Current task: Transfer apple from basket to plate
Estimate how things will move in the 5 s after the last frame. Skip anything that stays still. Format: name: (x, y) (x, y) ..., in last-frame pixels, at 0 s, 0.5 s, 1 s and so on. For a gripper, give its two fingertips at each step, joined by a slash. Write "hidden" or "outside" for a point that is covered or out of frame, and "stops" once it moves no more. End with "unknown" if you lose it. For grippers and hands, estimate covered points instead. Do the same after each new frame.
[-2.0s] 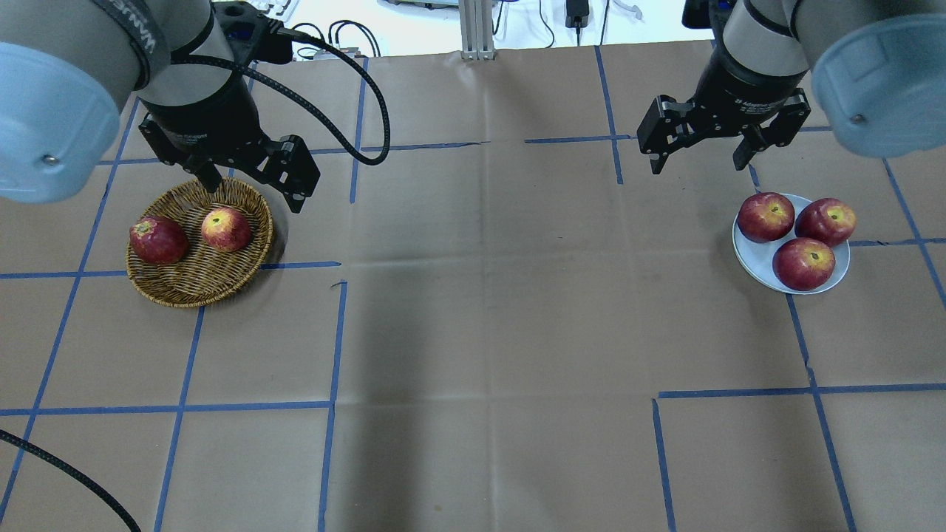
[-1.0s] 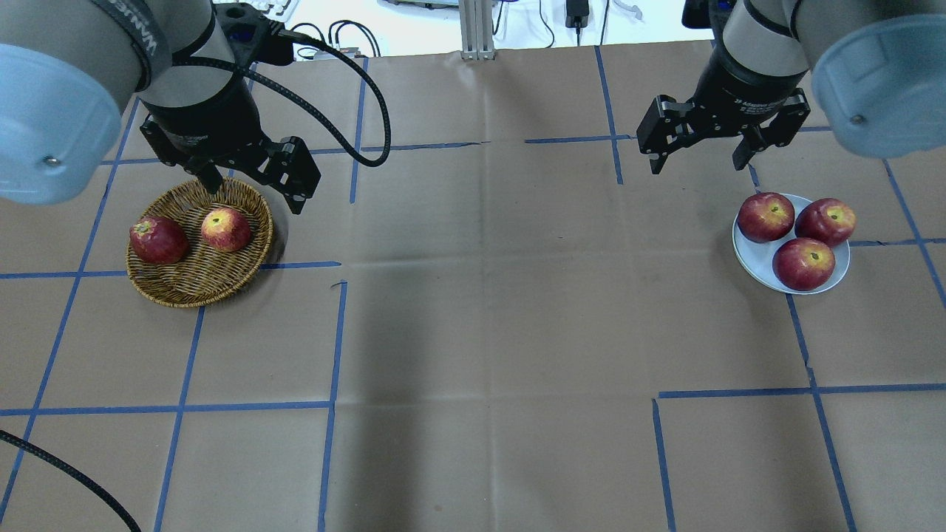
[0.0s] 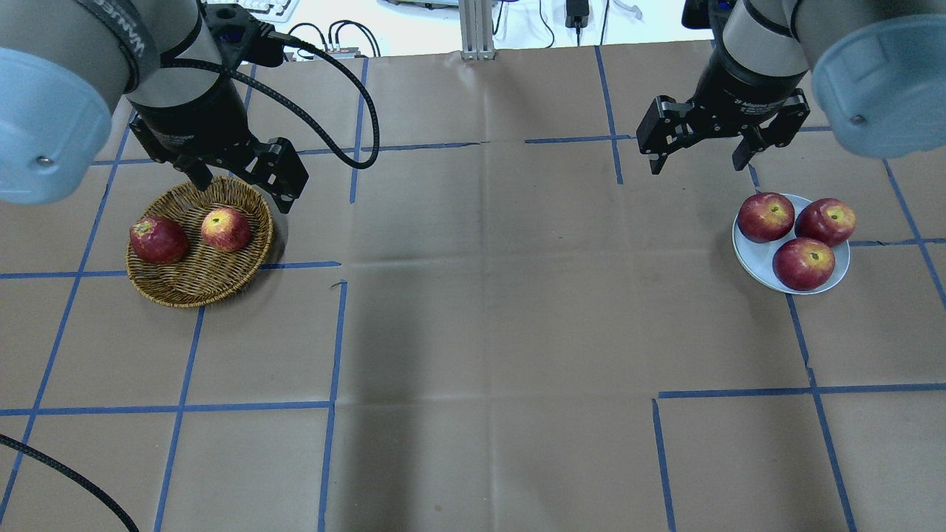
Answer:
red-yellow apple: (225, 229) (225, 229) (225, 229) (225, 229) (225, 229) (225, 229) (225, 229) (225, 229) (225, 229) (221, 214) (241, 189)
robot's left gripper: (211, 185)/(286, 205) (198, 173)/(265, 195) (181, 177)/(238, 200) (175, 184)/(225, 206) (184, 198)/(227, 219) (198, 209)/(236, 229) (202, 219)/(239, 238) (206, 226)/(243, 245) (214, 232)/(241, 246) (214, 216)/(236, 227) (236, 190)/(261, 200)

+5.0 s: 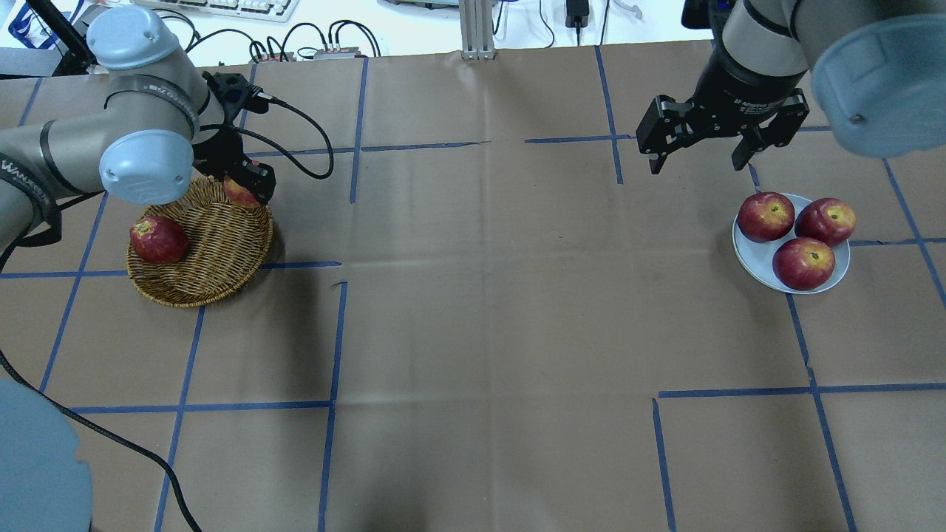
red-yellow apple: (244, 188) (311, 191) (412, 217) (457, 217) (491, 224) (488, 229) (485, 234) stops
robot's left gripper: (239, 190)/(265, 199) (322, 197)/(352, 203) (404, 219)/(433, 221) (469, 215)/(498, 217) (476, 224)/(504, 227) (472, 238)/(500, 241) (468, 239)/(501, 242) (457, 220)/(508, 225) (406, 181)/(462, 189) (291, 167)/(358, 179) (221, 198)/(291, 211)
robot's right gripper: (657, 166)/(732, 163) (657, 166)/(732, 163) (657, 166)/(732, 163) (657, 167)/(732, 164) (657, 167)/(732, 164) (657, 167)/(732, 164) (657, 167)/(732, 164) (656, 166)/(732, 163) (656, 164)/(732, 161) (643, 150)/(719, 147) (527, 147)/(595, 145)

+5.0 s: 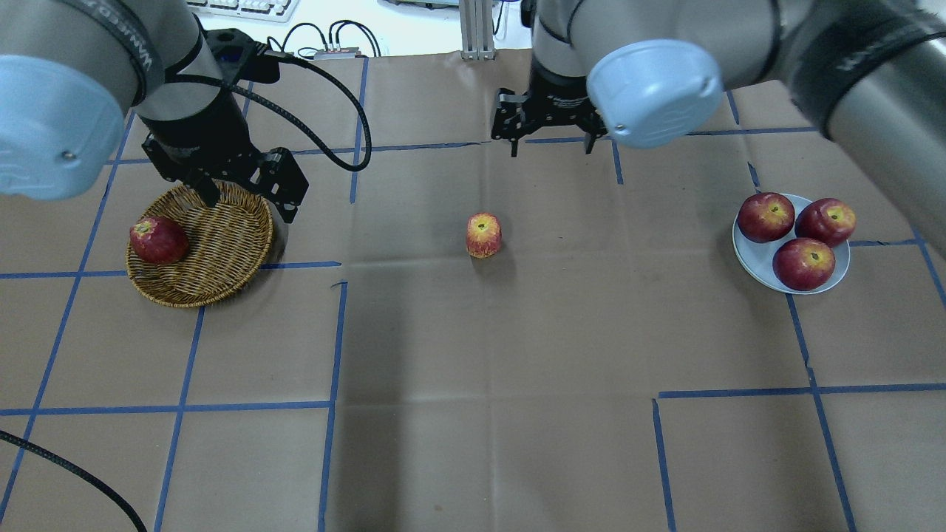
red-yellow apple: (483, 236) (483, 236) (483, 236) (483, 236) (488, 228) (505, 202) (682, 178) (800, 187) (823, 203) (824, 214) (816, 217)
robot's left gripper: (220, 201)/(290, 214) (220, 220)/(289, 234) stops
robot's right gripper: (520, 149)/(588, 147) (453, 186)/(510, 185) (460, 216)/(511, 214) (465, 230)/(513, 229) (476, 219)/(505, 219) (542, 173)/(575, 174) (684, 160)/(720, 156) (788, 183)/(824, 176) (806, 204)/(838, 197) (807, 211)/(838, 205) (801, 213)/(837, 206)

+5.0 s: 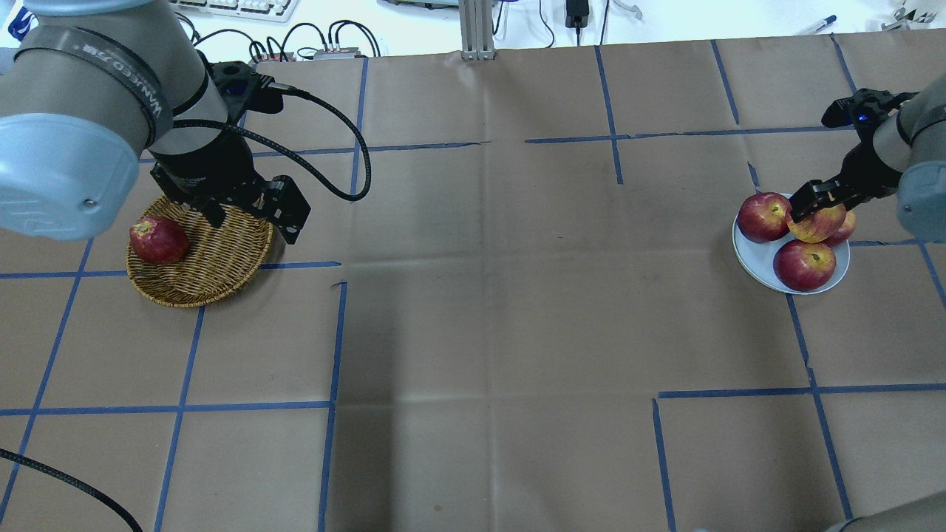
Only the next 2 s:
robot's right gripper: (800, 212)/(839, 205) (804, 189)/(862, 177) (766, 152)/(831, 141) (672, 170)/(744, 166) (668, 169)/(746, 164)

